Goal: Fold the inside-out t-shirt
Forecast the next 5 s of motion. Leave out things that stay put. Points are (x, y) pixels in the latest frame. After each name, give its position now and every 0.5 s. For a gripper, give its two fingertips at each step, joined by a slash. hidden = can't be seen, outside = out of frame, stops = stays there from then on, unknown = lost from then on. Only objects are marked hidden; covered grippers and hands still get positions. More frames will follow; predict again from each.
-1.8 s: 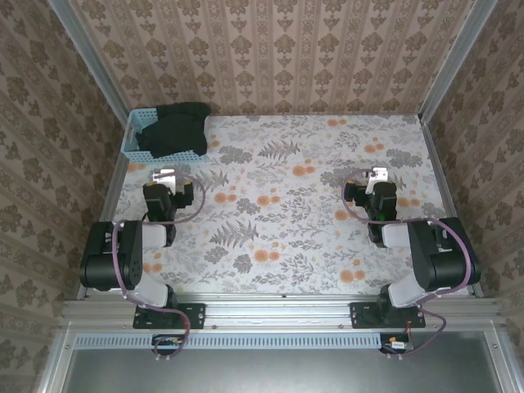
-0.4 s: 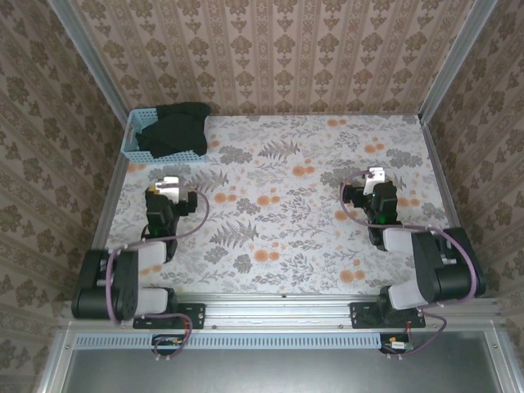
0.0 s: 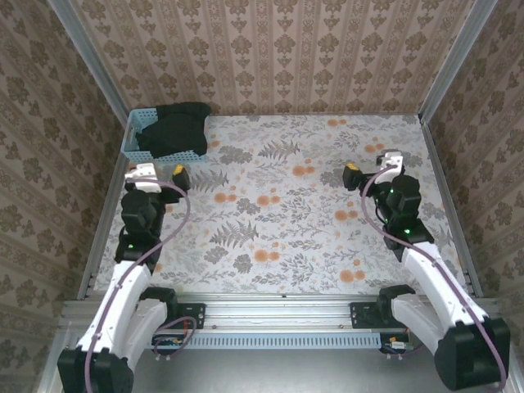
black t-shirt: (175, 130) (175, 130) (175, 130) (175, 130) (177, 128) (172, 120) (209, 117) (256, 138) (290, 205) (278, 213) (288, 210)
robot's left gripper: (145, 170)/(178, 167) (142, 195)/(167, 179) (145, 149)/(168, 131) (153, 141)/(174, 125) (169, 137)/(175, 131) (163, 102)/(164, 101) (165, 30)/(166, 28) (260, 75)/(262, 75) (229, 172)/(234, 170) (229, 210)/(247, 206) (250, 208)/(261, 205)
robot's right gripper: (350, 164)/(381, 161) (357, 174)/(382, 182) (352, 180)/(377, 189) (353, 182)/(379, 191) (350, 184)/(376, 194) (354, 183)/(381, 193) (358, 186)/(384, 197) (354, 186)/(380, 198) (324, 196)/(351, 201) (313, 216)/(340, 217) (300, 234)/(320, 233)

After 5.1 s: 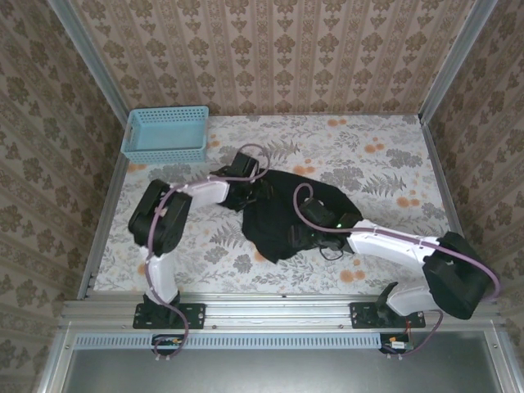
black t-shirt: (290, 210) (296, 200) (295, 198) (293, 196) (294, 192) (308, 177) (322, 162) (317, 174) (300, 204) (296, 210) (301, 218)
robot's left gripper: (259, 197)/(269, 194) (259, 180)/(276, 177) (241, 228)/(258, 229) (257, 221)/(263, 221) (237, 190)/(237, 190) (227, 180)/(227, 180) (239, 111)/(240, 111) (215, 176)/(215, 176) (194, 206)/(213, 201) (210, 210)/(215, 208) (205, 206)/(205, 206)
robot's right gripper: (294, 236)/(313, 235) (304, 214)/(328, 216) (331, 239)/(354, 245) (323, 248)/(342, 254) (352, 219)/(353, 219) (367, 201)/(368, 201) (393, 143)/(394, 143) (317, 230)/(319, 229) (312, 187)/(337, 187) (303, 163)/(324, 165) (325, 185)/(325, 185)

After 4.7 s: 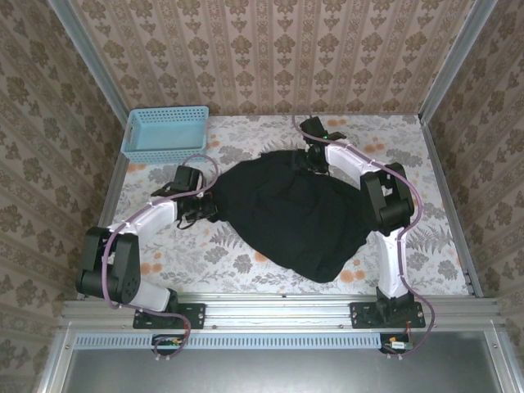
black t-shirt: (296, 210) (304, 224) (308, 233) (307, 233) (306, 228) (307, 207) (308, 185) (320, 178) (292, 195) (294, 203) (294, 205)
robot's left gripper: (212, 209)/(212, 209) (205, 204)/(205, 204) (190, 203)/(203, 199) (218, 183)/(237, 180) (228, 198)/(236, 197) (229, 172)/(230, 172) (206, 129)/(206, 129) (198, 104)/(198, 104) (217, 125)/(223, 125) (213, 137)/(232, 138) (233, 220)/(250, 224)
robot's right gripper: (297, 166)/(314, 167) (340, 190)/(341, 191) (331, 204)/(339, 206) (344, 176)/(362, 183) (321, 176)/(334, 179) (346, 158)/(346, 158) (401, 115)/(402, 115) (421, 84)/(422, 84) (336, 100)/(347, 101) (335, 132)/(355, 134) (330, 225)/(351, 228)

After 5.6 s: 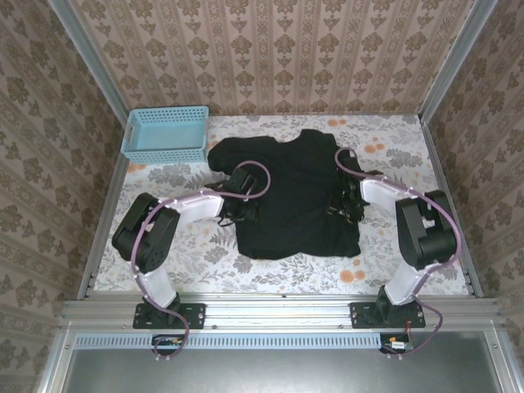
black t-shirt: (292, 193) (289, 174) (288, 174) (288, 173) (288, 171) (289, 172) (290, 170) (291, 169) (291, 174) (290, 180) (287, 180)
robot's left gripper: (244, 214)/(255, 214) (239, 190)/(257, 193) (282, 218)/(296, 229) (288, 212)/(289, 212) (288, 189)/(289, 189) (291, 185)/(291, 185) (290, 173)/(290, 173) (281, 167)/(282, 167) (302, 162)/(303, 162) (304, 160)/(304, 160) (276, 145)/(276, 146)
robot's right gripper: (331, 212)/(345, 218) (331, 194)/(349, 200) (341, 218)/(359, 227) (338, 226)/(355, 235) (298, 232)/(313, 233) (283, 231)/(297, 229) (276, 208)/(291, 203) (287, 191)/(304, 186) (274, 170)/(292, 166) (276, 174)/(302, 175) (284, 178)/(309, 182)

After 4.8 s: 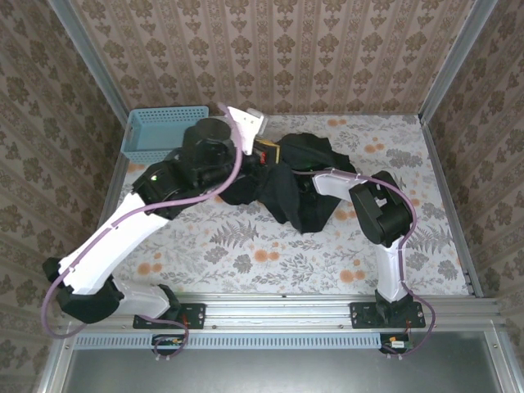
black t-shirt: (288, 180) (285, 181) (282, 181) (280, 183) (282, 200) (288, 203) (291, 214) (290, 216) (279, 214) (269, 214) (269, 213)
robot's left gripper: (278, 149)/(278, 149) (295, 150)/(295, 150) (291, 143)/(292, 143) (243, 124)/(243, 124) (227, 155)/(227, 155) (221, 174)/(221, 174) (228, 197)/(246, 200) (269, 197)/(280, 201) (239, 170)/(239, 170) (240, 195)/(241, 195) (247, 191)/(248, 191)
robot's right gripper: (284, 178)/(310, 182) (284, 174)/(310, 178) (290, 175)/(295, 176) (288, 192)/(288, 192) (290, 198)/(290, 198) (296, 189)/(297, 189) (294, 195)/(295, 195) (293, 199)/(294, 198) (307, 203)/(308, 203) (321, 213)/(335, 212) (296, 206)/(316, 199)

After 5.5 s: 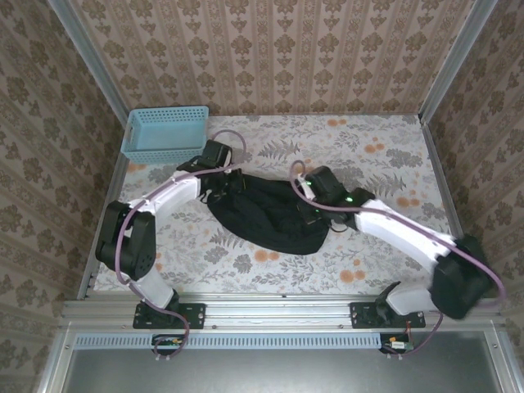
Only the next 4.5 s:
black t-shirt: (270, 213) (273, 216) (273, 217) (273, 217) (273, 214) (273, 214) (274, 207) (278, 185) (284, 203) (284, 208)
robot's left gripper: (240, 186)/(241, 186) (230, 195)/(241, 194) (261, 199)/(277, 206) (261, 205)/(263, 206) (252, 170)/(253, 170) (259, 174)/(259, 174) (257, 170)/(257, 170) (255, 122)/(255, 122) (249, 172)/(264, 175) (228, 194)/(245, 193)
robot's right gripper: (303, 206)/(304, 205) (314, 220)/(315, 219) (313, 221)/(314, 220) (313, 221)/(314, 220) (314, 217)/(316, 217) (297, 201)/(316, 195) (300, 190)/(301, 189) (330, 143)/(331, 143) (317, 180)/(317, 180) (279, 193)/(283, 192)

